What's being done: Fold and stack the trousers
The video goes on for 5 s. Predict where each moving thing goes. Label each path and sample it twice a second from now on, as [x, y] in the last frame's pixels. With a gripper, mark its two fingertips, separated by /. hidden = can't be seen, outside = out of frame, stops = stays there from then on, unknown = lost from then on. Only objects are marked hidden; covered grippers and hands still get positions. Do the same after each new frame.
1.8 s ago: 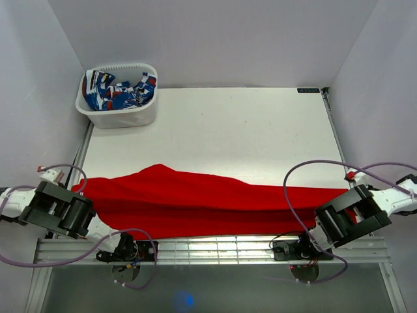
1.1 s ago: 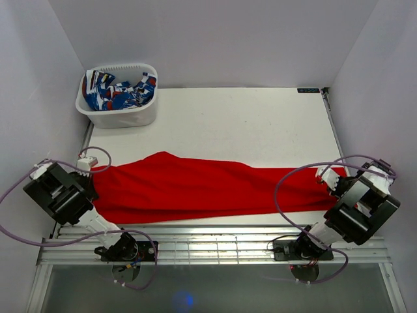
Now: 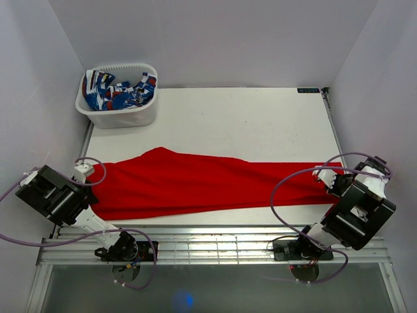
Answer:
robot's left gripper: [94, 198]/[98, 201] [63, 167]/[77, 177] [100, 200]/[106, 203] [94, 192]/[105, 194] [107, 178]/[118, 184] [104, 181]/[116, 186] stops
robot's right gripper: [336, 196]/[337, 194] [349, 180]/[358, 160] [328, 174]/[338, 165] [322, 163]/[328, 157] [322, 167]/[325, 161] [328, 172]/[330, 166] [326, 176]/[327, 170] [327, 173]/[327, 173] [328, 173]/[331, 163] [328, 175]/[328, 173] [331, 172]/[331, 172]

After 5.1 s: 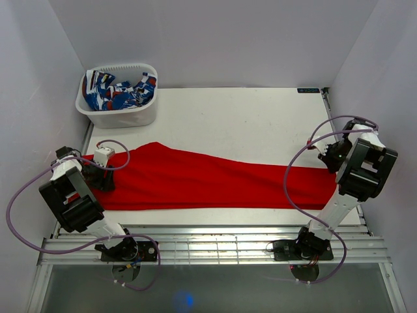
robot's left gripper: [105, 184]/[114, 188] [104, 184]/[115, 188] [110, 159]/[122, 166] [158, 204]/[159, 213] [162, 201]/[163, 209] [161, 200]/[161, 200] [160, 205]/[160, 205] [163, 212]/[162, 214] [158, 180]/[162, 191] [156, 183]/[162, 191] [153, 183]/[159, 191]
robot's right gripper: [331, 172]/[331, 172] [332, 172]/[332, 171] [330, 167]/[336, 153] [317, 201]/[320, 195] [318, 199]/[320, 195] [318, 199]/[320, 195] [319, 198]/[321, 195] [320, 195]/[323, 193] [324, 171]/[333, 165] [335, 197]/[345, 197] [335, 202]/[335, 202]

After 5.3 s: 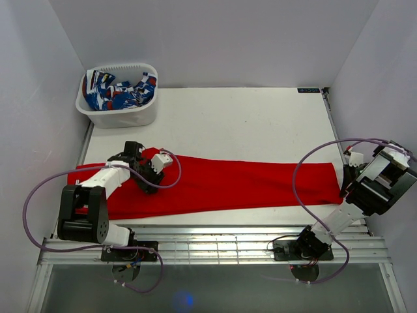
robot's right gripper: [340, 196]/[340, 196] [335, 198]/[344, 199] [335, 174]/[342, 174] [328, 169]/[332, 169] [330, 169]/[330, 169] [333, 161]/[333, 161] [331, 161]/[335, 161] [329, 180]/[338, 180] [328, 186]/[341, 187] [336, 189]/[336, 189] [340, 192]/[340, 192]

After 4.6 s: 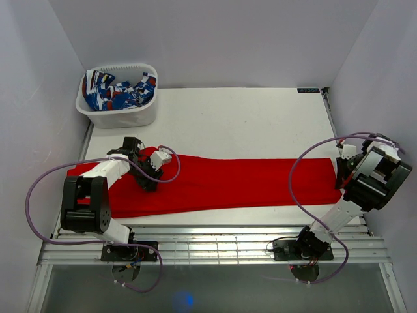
red trousers: [195, 184] [194, 185] [194, 185] [194, 184] [205, 176] [218, 170] [218, 170] [215, 172] [215, 173] [206, 172] [190, 170]
robot's left gripper: [150, 183]/[155, 190] [150, 183]/[155, 190] [148, 167]/[155, 175] [125, 196]/[134, 199] [150, 178]/[158, 181] [118, 148]/[128, 147] [114, 173]/[116, 169] [101, 180]/[105, 176] [145, 151]/[150, 151] [118, 165]/[122, 163] [97, 167]/[102, 165]
robot's right gripper: [336, 188]/[336, 188] [337, 198]/[337, 198] [337, 173]/[353, 172] [291, 176]/[301, 173] [320, 174]/[333, 172] [276, 153]/[286, 147] [255, 167]/[261, 163] [251, 167]/[259, 163] [269, 165]/[279, 159] [261, 168]/[272, 164] [300, 152]/[314, 151]

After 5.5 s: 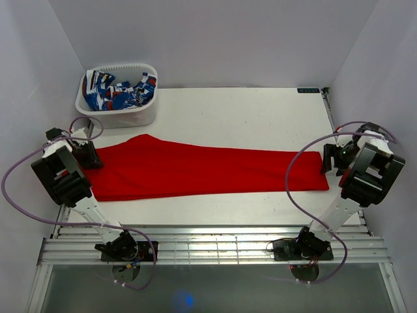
red trousers: [186, 170] [185, 170] [198, 170] [199, 170] [199, 170] [194, 170] [193, 170] [194, 168] [194, 168] [185, 168] [179, 167]
robot's left gripper: [97, 167]/[103, 165] [98, 167]/[103, 165] [107, 166]/[115, 164] [111, 161]/[121, 160] [108, 172]/[114, 171] [98, 170]/[103, 168] [98, 169]/[103, 168] [101, 171]/[107, 169] [114, 169]/[123, 168] [118, 177]/[127, 175] [118, 177]/[127, 174]
robot's right gripper: [321, 173]/[336, 174] [315, 176]/[316, 176] [337, 166]/[337, 166] [319, 152]/[319, 152] [342, 169]/[342, 169] [328, 172]/[341, 174] [323, 177]/[325, 177] [325, 162]/[325, 162] [320, 148]/[320, 148] [249, 150]/[249, 150] [208, 152]/[208, 152]

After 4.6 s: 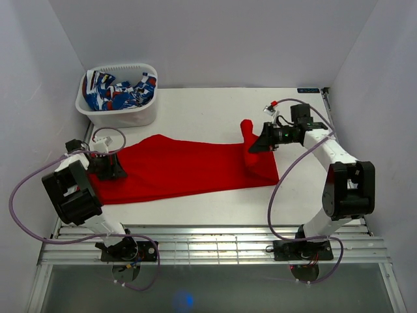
red trousers: [184, 168] [179, 167] [175, 167] [173, 168] [171, 170] [171, 170] [172, 168] stops
robot's left gripper: [118, 177]/[127, 175] [118, 177]/[127, 174] [118, 177]/[127, 174] [119, 176]/[127, 174] [124, 168]/[133, 166] [154, 159]/[164, 157] [166, 159]/[173, 157] [175, 160]/[175, 160] [174, 174]/[174, 174] [160, 163]/[167, 160] [167, 158]/[172, 156]
robot's right gripper: [249, 150]/[249, 150] [207, 152]/[207, 152] [188, 149]/[188, 149] [184, 157]/[185, 158] [197, 157]/[206, 154] [245, 183]/[254, 171] [252, 183]/[261, 171] [258, 178]/[266, 171] [264, 176]/[270, 171] [260, 172]/[268, 167] [251, 156]/[260, 156]

